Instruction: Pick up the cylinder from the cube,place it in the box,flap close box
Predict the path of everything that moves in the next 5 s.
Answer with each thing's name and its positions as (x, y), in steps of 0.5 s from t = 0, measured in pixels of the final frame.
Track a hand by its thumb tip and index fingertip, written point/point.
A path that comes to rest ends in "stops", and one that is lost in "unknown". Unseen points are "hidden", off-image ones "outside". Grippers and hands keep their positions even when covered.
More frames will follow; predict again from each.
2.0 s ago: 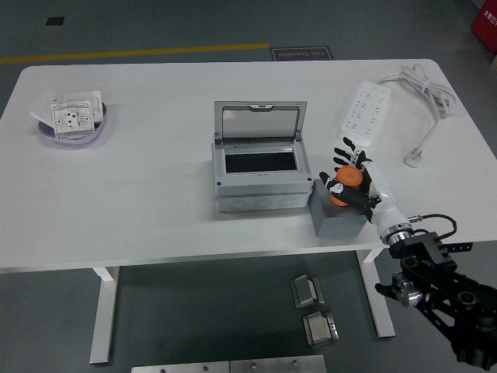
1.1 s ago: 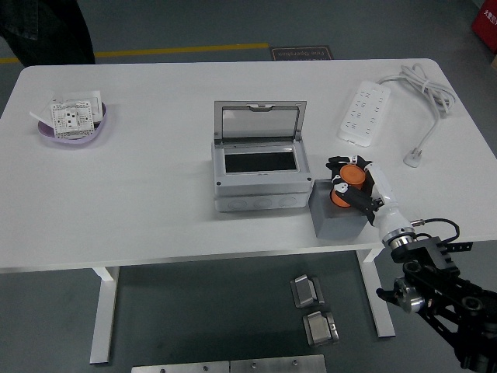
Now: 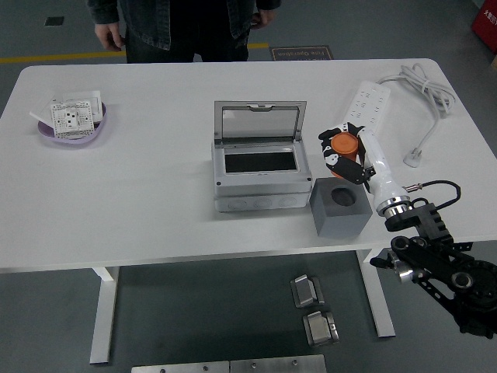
orange cylinder: (344, 155) (318, 134) (314, 140) (289, 142) (268, 151) (259, 156) (263, 151) (262, 151) (269, 166) stops
white and black robot hand: (324, 143)/(319, 137) (295, 131)/(289, 120) (288, 132)/(282, 125) (266, 142)/(259, 131) (244, 156)/(236, 145) (235, 164)/(226, 152) (238, 156)/(230, 143) (236, 155)/(226, 125) (243, 152)/(237, 110) (237, 108)/(234, 61) (236, 118)/(235, 77)
human hand on the left: (121, 46)/(118, 51) (144, 47)/(138, 50) (219, 60)/(220, 75) (234, 94)/(235, 111) (240, 108)/(241, 126) (239, 111)/(235, 131) (239, 110)/(235, 132) stops
human hand on the right: (254, 20)/(252, 27) (291, 46)/(286, 54) (252, 87)/(257, 103) (260, 100)/(268, 114) (264, 100)/(273, 123) (266, 95)/(273, 128) stops

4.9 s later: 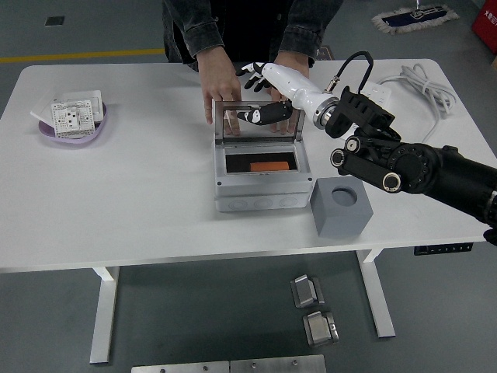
transparent hinged box lid: (259, 122) (259, 124) (261, 134) (262, 143) (262, 147) (263, 152) (264, 155) stops
white and black robot hand: (237, 115)/(236, 74) (233, 129)/(233, 89) (229, 147)/(225, 105) (234, 159)/(231, 117) (232, 164)/(232, 122) (231, 168)/(233, 128) (248, 158)/(252, 118) (295, 126)/(306, 85) (387, 91)/(407, 57) outside outside
human hand on the left: (239, 107)/(238, 134) (239, 106)/(237, 134) (238, 105)/(235, 131) (238, 104)/(236, 133) (239, 107)/(237, 134) (176, 58)/(175, 74) outside outside outside outside outside
human hand on the right: (269, 93)/(274, 131) (269, 93)/(274, 130) (268, 94)/(274, 128) (268, 93)/(273, 127) (267, 93)/(271, 125) (258, 95)/(269, 127) (234, 102)/(258, 111) outside outside outside outside

